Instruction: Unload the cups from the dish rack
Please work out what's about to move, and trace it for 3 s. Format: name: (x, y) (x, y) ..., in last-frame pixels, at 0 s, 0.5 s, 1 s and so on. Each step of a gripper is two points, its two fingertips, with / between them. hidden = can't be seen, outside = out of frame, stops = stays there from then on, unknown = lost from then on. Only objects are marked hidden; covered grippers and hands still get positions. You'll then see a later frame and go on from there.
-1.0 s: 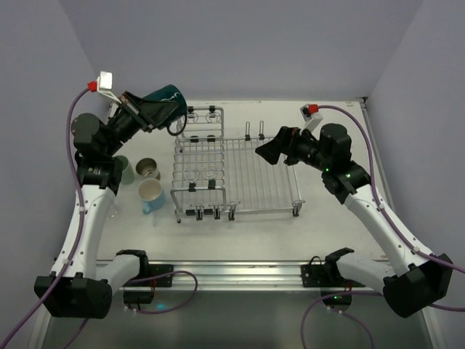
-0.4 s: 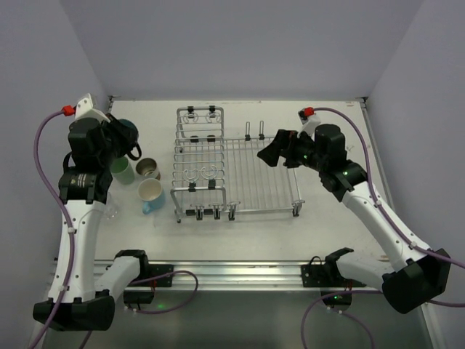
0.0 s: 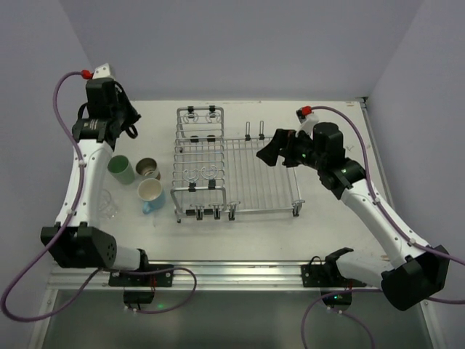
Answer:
dark green mug: (122, 119) (134, 117) (144, 122) (147, 129) (148, 133) stops
robot's left gripper: (132, 113)/(135, 112) (142, 111)/(145, 110) (153, 121)/(155, 120) (155, 131)/(157, 130) (156, 135)/(158, 134) (152, 134)/(162, 131) (145, 123)/(162, 118)

